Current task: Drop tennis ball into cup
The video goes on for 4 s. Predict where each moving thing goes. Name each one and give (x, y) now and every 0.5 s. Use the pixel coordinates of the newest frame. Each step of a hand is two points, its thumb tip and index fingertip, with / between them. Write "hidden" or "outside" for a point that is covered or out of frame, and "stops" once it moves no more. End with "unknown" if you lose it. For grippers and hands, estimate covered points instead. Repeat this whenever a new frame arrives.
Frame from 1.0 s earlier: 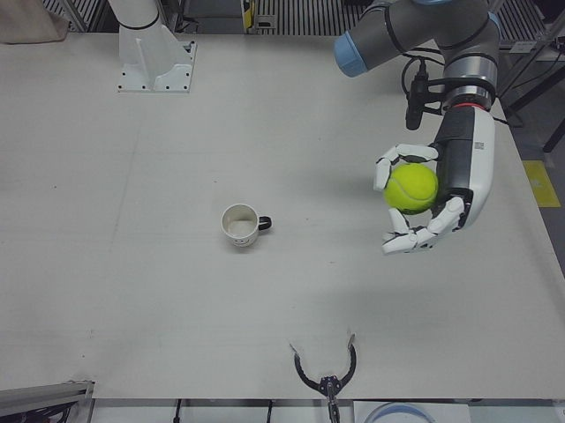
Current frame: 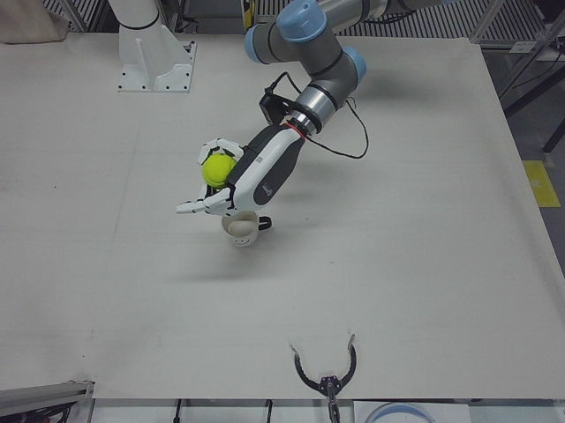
yellow tennis ball: (219, 171) (205, 172) (200, 183) (204, 193) (211, 203) (219, 213) (226, 218) (234, 221) (241, 224)
white robot hand: (200, 162)/(204, 186) (188, 164)/(193, 187) (184, 175)/(188, 199) (185, 179)/(189, 216) (189, 180)/(192, 236) (192, 180)/(195, 256) (213, 186)/(225, 276) (243, 194)/(269, 296) (272, 202)/(314, 317)

